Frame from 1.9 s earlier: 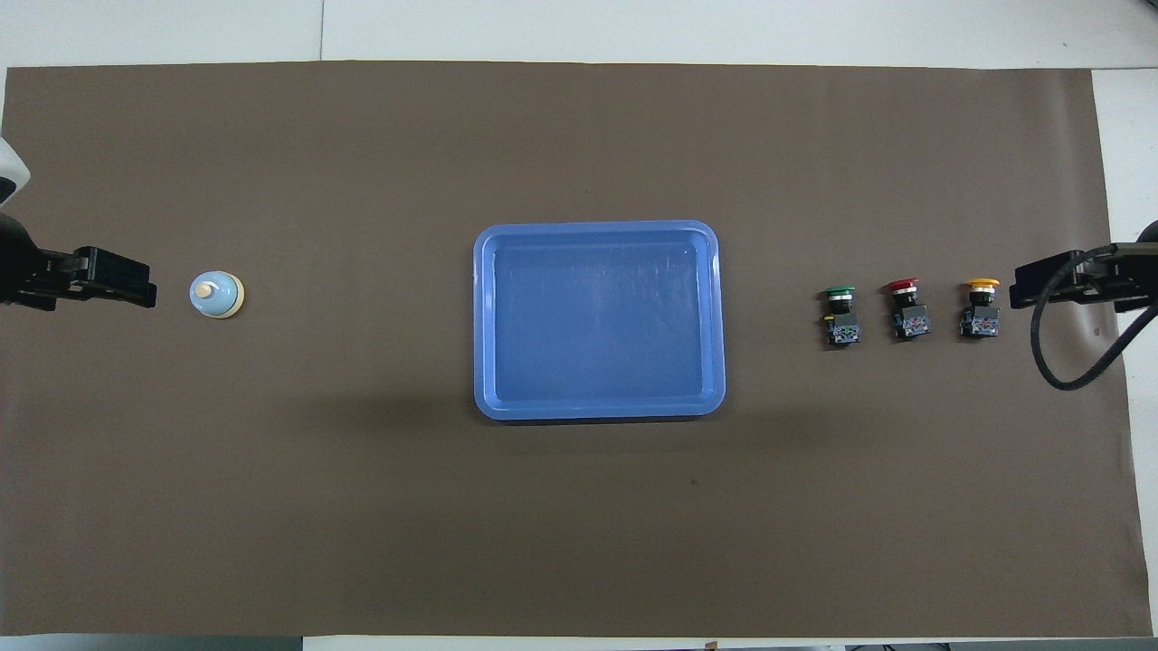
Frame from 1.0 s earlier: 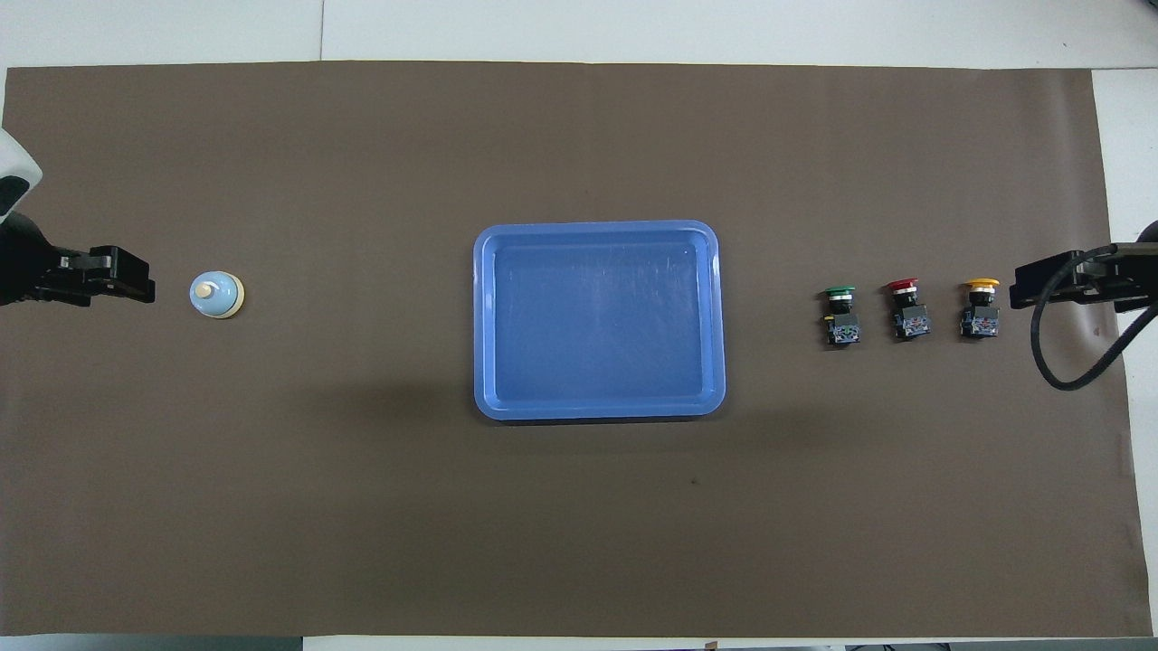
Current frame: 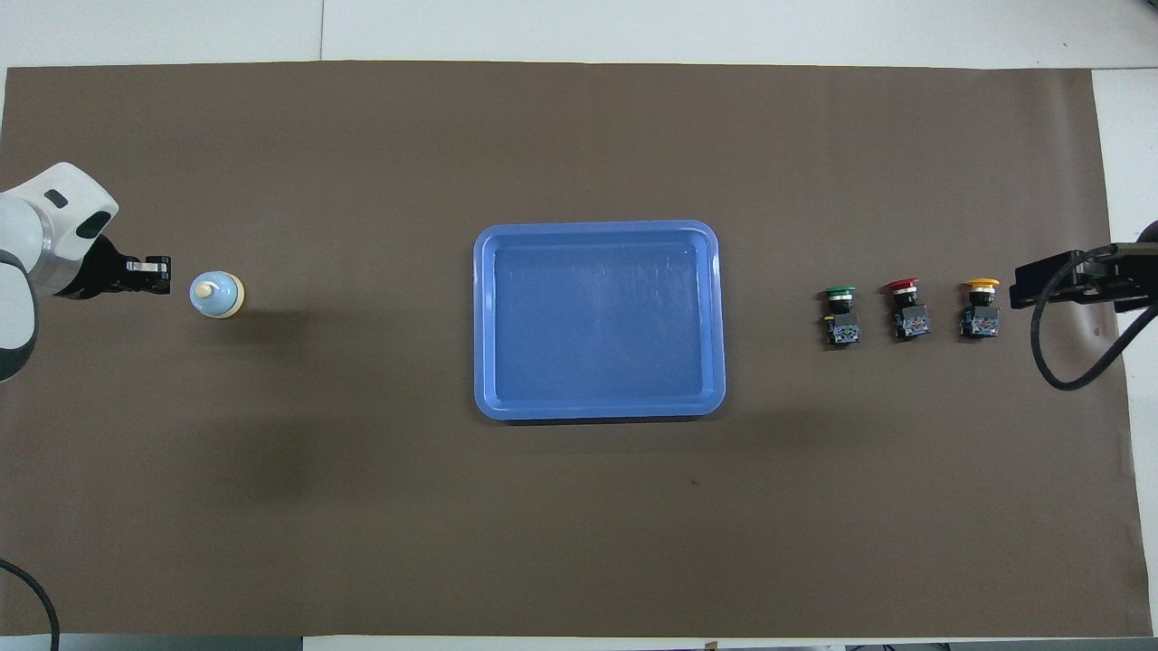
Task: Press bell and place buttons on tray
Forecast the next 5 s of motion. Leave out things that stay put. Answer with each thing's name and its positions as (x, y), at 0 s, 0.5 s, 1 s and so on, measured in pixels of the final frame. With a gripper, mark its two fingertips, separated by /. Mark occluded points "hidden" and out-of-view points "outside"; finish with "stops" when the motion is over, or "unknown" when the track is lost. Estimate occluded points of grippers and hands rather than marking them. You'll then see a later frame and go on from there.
robot's left gripper: (152, 283)/(152, 283) (174, 278)/(174, 278) (196, 283)/(195, 283) (163, 271)/(152, 271) (128, 287)/(47, 291) (117, 328)/(19, 338) (128, 325)/(32, 336) (136, 312)/(39, 320) (136, 303)/(39, 309) stops
robot's right gripper: (1117, 298)/(1018, 296) (1117, 298)/(1018, 296) (1117, 298)/(1018, 296) (1117, 298)/(1018, 296) (1117, 298)/(1018, 296) (1117, 298)/(1018, 296) (1117, 298)/(1018, 296) (1118, 299)/(1019, 296) (1131, 298)/(1041, 299) (1081, 280)/(1005, 282) (1031, 316)/(964, 317)

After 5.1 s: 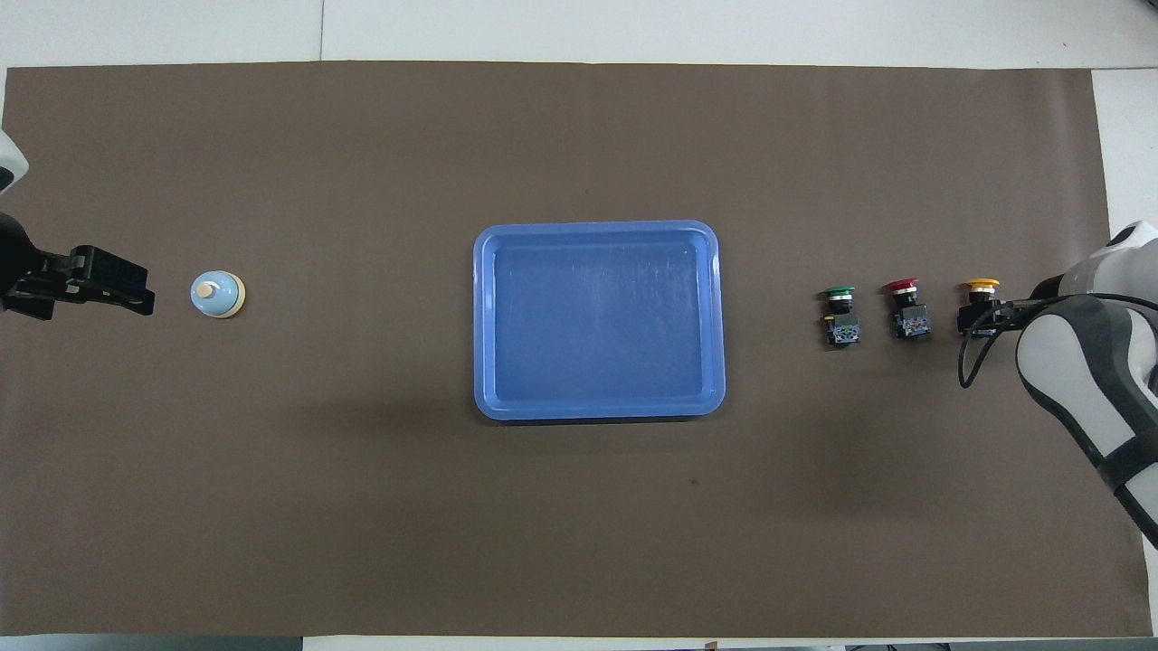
yellow push button: (979, 309) (979, 309) (980, 309) (984, 301) hidden (684, 298) hidden hidden (693, 318) stops
robot's right gripper: (1031, 322)/(965, 322) (1016, 328)/(953, 327) (1004, 320)/(957, 319) (989, 296)/(960, 297) (805, 288)/(774, 284) (672, 316)/(644, 310) (680, 320)/(652, 319) (695, 332)/(668, 332) (776, 303)/(708, 297) (915, 292)/(847, 292) (951, 313)/(888, 318)

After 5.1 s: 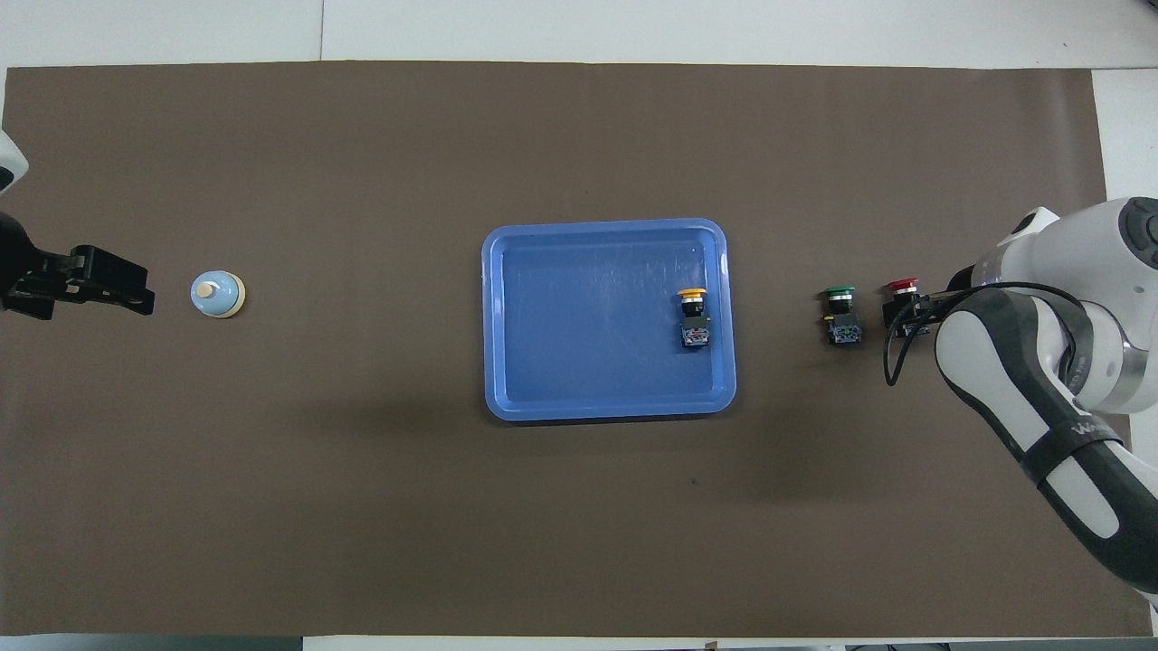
red push button: (908, 309) (908, 309) (907, 304) (839, 268) (637, 282) (635, 296) hidden (635, 307) stops
robot's right gripper: (953, 313)/(890, 319) (947, 317)/(887, 323) (924, 319)/(897, 322) (803, 290)/(773, 292) (655, 300)/(624, 297) (655, 316)/(627, 313) (658, 329)/(605, 322) (801, 289)/(732, 282) (892, 303)/(827, 304) (873, 316)/(812, 319) (849, 320)/(822, 321)

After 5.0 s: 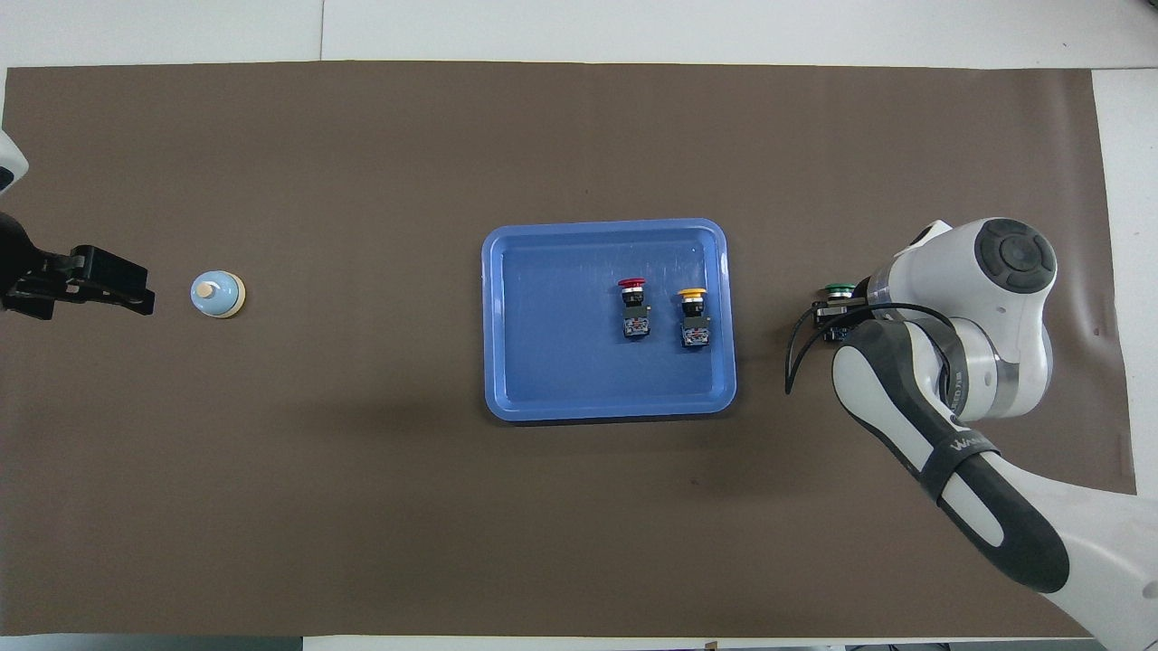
green push button: (841, 313) (810, 274) hidden hidden hidden hidden (574, 320) stops
robot's left gripper: (133, 303)/(37, 309) (133, 303)/(37, 309) (133, 303)/(37, 309) (133, 303)/(37, 309) (133, 303)/(37, 309) (133, 303)/(37, 309) (133, 303)/(37, 309) (131, 303)/(42, 309) (92, 306)/(87, 307) (125, 296)/(124, 296) (170, 280)/(169, 280)
robot's right gripper: (849, 320)/(822, 321) (786, 281)/(756, 280) (612, 314)/(582, 313) (601, 314)/(572, 314) (585, 325)/(557, 325) (620, 320)/(555, 321) (775, 247)/(694, 255) (1010, 257)/(912, 273) (1066, 267)/(968, 274) (1081, 271)/(983, 276) (1076, 271)/(978, 277)

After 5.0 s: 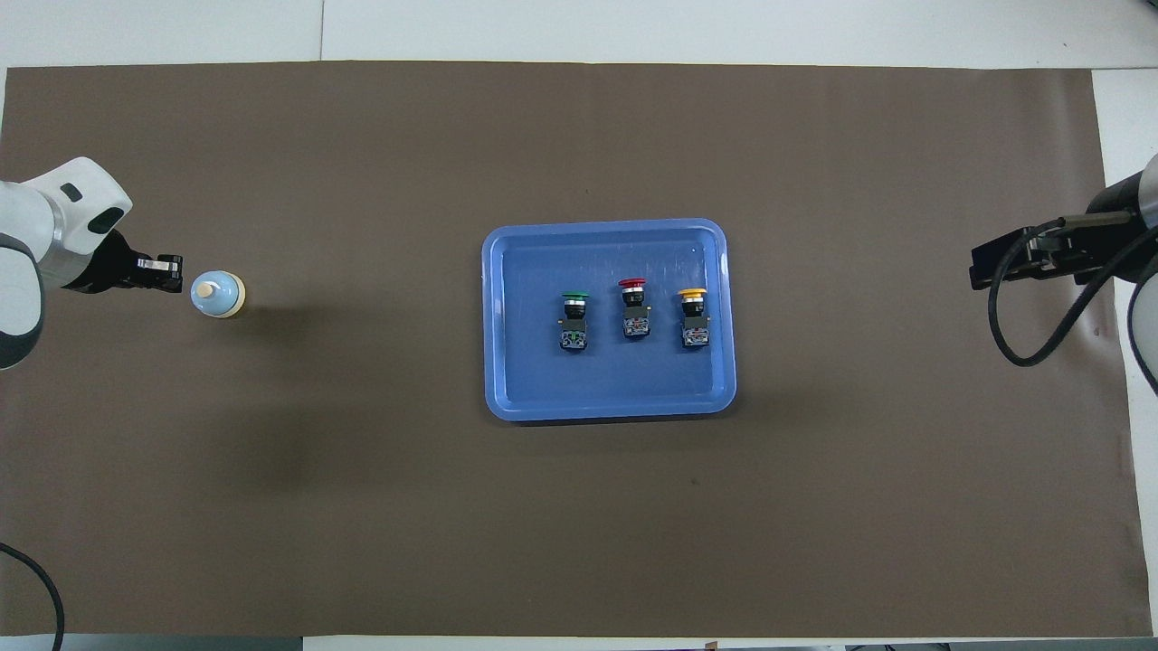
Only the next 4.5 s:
robot's left gripper: (170, 280)/(169, 280) (199, 285)/(198, 285) (165, 280)/(156, 280) (137, 285)/(62, 285) (116, 330)/(26, 328) (132, 327)/(41, 330) (138, 327)/(48, 330) (142, 324)/(51, 325) (140, 315)/(47, 317) (142, 314)/(49, 318)

